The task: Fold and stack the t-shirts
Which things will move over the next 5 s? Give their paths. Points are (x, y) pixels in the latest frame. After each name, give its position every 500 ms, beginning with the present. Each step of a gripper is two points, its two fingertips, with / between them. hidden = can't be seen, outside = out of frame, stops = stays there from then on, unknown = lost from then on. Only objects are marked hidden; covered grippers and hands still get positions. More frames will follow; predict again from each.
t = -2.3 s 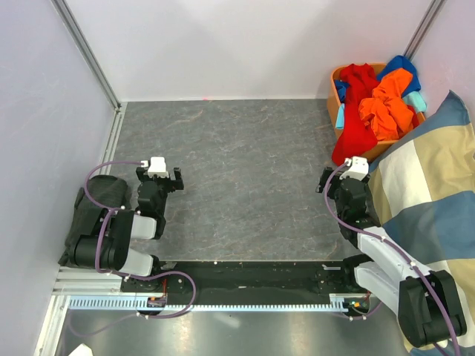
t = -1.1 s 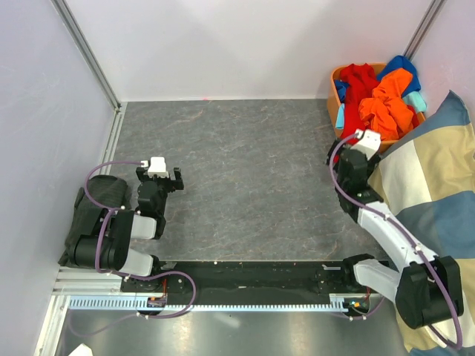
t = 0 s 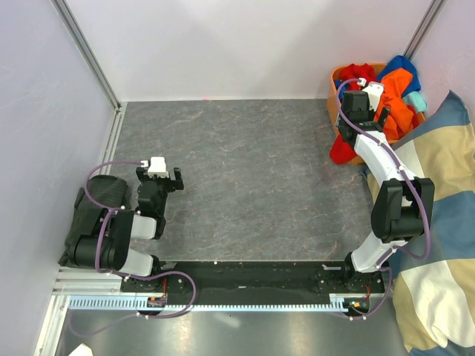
red t-shirt: (358, 116) (358, 116) (359, 114) (354, 90) (313, 103) (275, 118) (236, 129) (217, 149) (235, 171) (252, 179) (253, 181)
robot's left gripper: (155, 168)/(178, 168) (155, 168)/(178, 168) (155, 168)/(178, 168) (155, 168)/(178, 168) (155, 168)/(178, 168) (155, 168)/(178, 168) (155, 168)/(178, 168) (155, 168)/(178, 168) (155, 168)/(178, 168) (155, 168)/(178, 168) (150, 153)/(173, 150)
robot's right gripper: (352, 122)/(377, 129) (355, 125)/(364, 127) (362, 124)/(362, 124) (359, 54)/(359, 54) (322, 29)/(322, 29) (260, 60)/(260, 60) (204, 78)/(204, 78) (225, 119)/(225, 119) (276, 146)/(276, 146) (292, 181)/(292, 181) (291, 188)/(291, 188)

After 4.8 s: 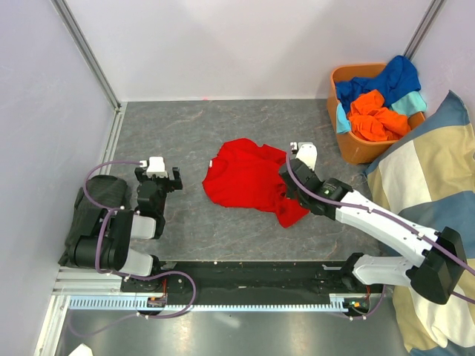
red t-shirt: (253, 180) (254, 181) (255, 182) (255, 182) (255, 182) (255, 177) (254, 174) (266, 151) (276, 132) (268, 157) (260, 181)
robot's left gripper: (153, 168)/(177, 168) (158, 145)/(178, 140) (187, 171)/(201, 166) (200, 190)/(211, 187) (209, 186)/(210, 185) (220, 121)/(221, 121) (236, 86)/(236, 86) (235, 55)/(236, 55) (243, 50)/(244, 50) (232, 110)/(242, 107) (203, 113)/(215, 110)
robot's right gripper: (292, 185)/(292, 185) (291, 191)/(291, 191) (293, 193)/(293, 193) (293, 193)/(293, 193) (295, 195)/(295, 195) (291, 196)/(291, 196) (275, 207)/(275, 207) (302, 170)/(302, 170) (303, 166)/(303, 166) (259, 234)/(275, 221) (269, 187)/(294, 180)

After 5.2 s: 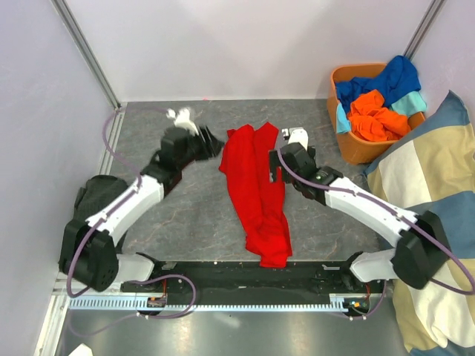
red t-shirt: (258, 188) (258, 188) (258, 188) (258, 188) (257, 189) (254, 193) (244, 188) (233, 175) (237, 169) (242, 163) (243, 161)
robot's left gripper: (212, 144)/(224, 142) (232, 201)/(244, 202) (244, 219)/(256, 221) (242, 226)/(255, 227) (238, 231)/(253, 232) (241, 221)/(241, 221) (197, 179)/(197, 179) (192, 138)/(192, 138) (201, 117)/(201, 117) (190, 114)/(212, 110) (187, 171)/(209, 164)
robot's right gripper: (275, 170)/(300, 167) (270, 137)/(292, 138) (268, 136)/(288, 136) (264, 138)/(280, 138) (271, 138)/(271, 138) (272, 139)/(272, 139) (294, 142)/(294, 142) (315, 159)/(315, 159) (322, 168)/(322, 168) (324, 173)/(324, 173) (321, 174)/(321, 174)

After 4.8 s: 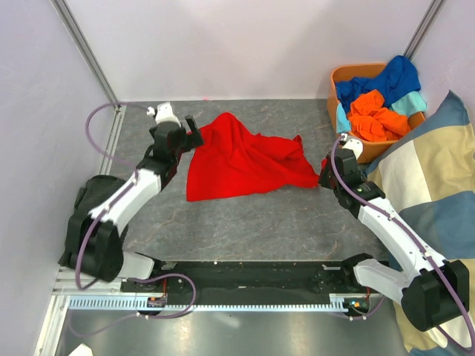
robot's left gripper: (177, 139)/(200, 132) (190, 201)/(211, 194) (182, 200)/(201, 193) (187, 195)/(190, 194) (188, 192)/(188, 192) (171, 177)/(171, 177) (169, 177)/(169, 177) (169, 175)/(169, 175) (161, 173)/(161, 173) stops
robot's right gripper: (323, 174)/(323, 174) (320, 175)/(320, 175) (319, 178)/(319, 178) (319, 179)/(319, 179) (319, 180)/(319, 180) (313, 168)/(313, 168) (295, 158)/(295, 158) (293, 186)/(302, 187) (304, 191)/(318, 193) (284, 197)/(295, 194) (272, 195)/(283, 190)

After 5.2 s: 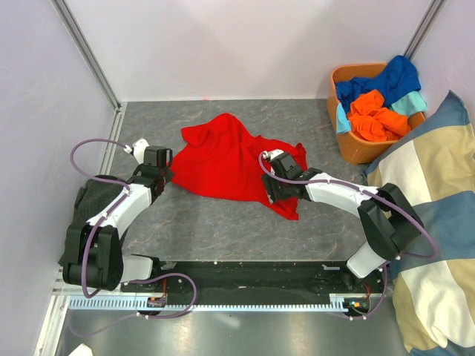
robot's left gripper: (164, 173)/(164, 173) (164, 174)/(164, 174) (164, 175)/(164, 175) (164, 174)/(164, 174) (159, 163)/(159, 163) (157, 162)/(157, 162) (157, 162)/(157, 162) (159, 163)/(159, 163) (162, 146)/(162, 146) stops
robot's right gripper: (270, 198)/(284, 192) (272, 198)/(283, 193) (279, 198)/(280, 198) (292, 182)/(292, 182) (316, 170)/(316, 170) (294, 183)/(294, 183) (284, 183)/(302, 181) (295, 205)/(312, 206) (297, 218)/(312, 221) (294, 230)/(308, 233) (293, 230)/(306, 233)

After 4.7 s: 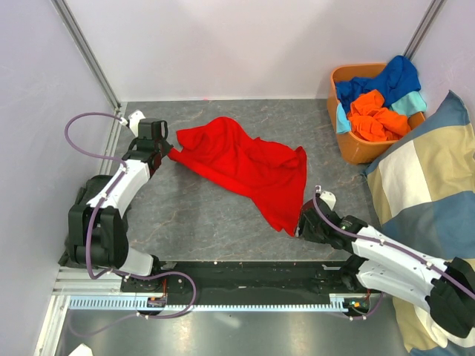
red t-shirt: (249, 167) (248, 167) (247, 167) (245, 165) (244, 163) (255, 163) (266, 170) (254, 138) (239, 103) (244, 94) (247, 136)
robot's left gripper: (163, 146)/(163, 146) (163, 150)/(163, 150) (162, 152)/(162, 152) (162, 153)/(162, 153) (161, 149)/(161, 149) (151, 135)/(151, 135) (137, 141)/(137, 141) (156, 109)/(156, 109) (165, 68)/(165, 68) (140, 89)/(140, 89) (162, 164)/(162, 164)
robot's right gripper: (294, 232)/(307, 235) (291, 227)/(305, 230) (287, 220)/(295, 221) (288, 218)/(288, 218) (297, 178)/(297, 178) (330, 140)/(330, 140) (361, 136)/(361, 136) (324, 107)/(324, 107) (304, 56)/(304, 56) (333, 70)/(333, 70) (318, 154)/(318, 154)

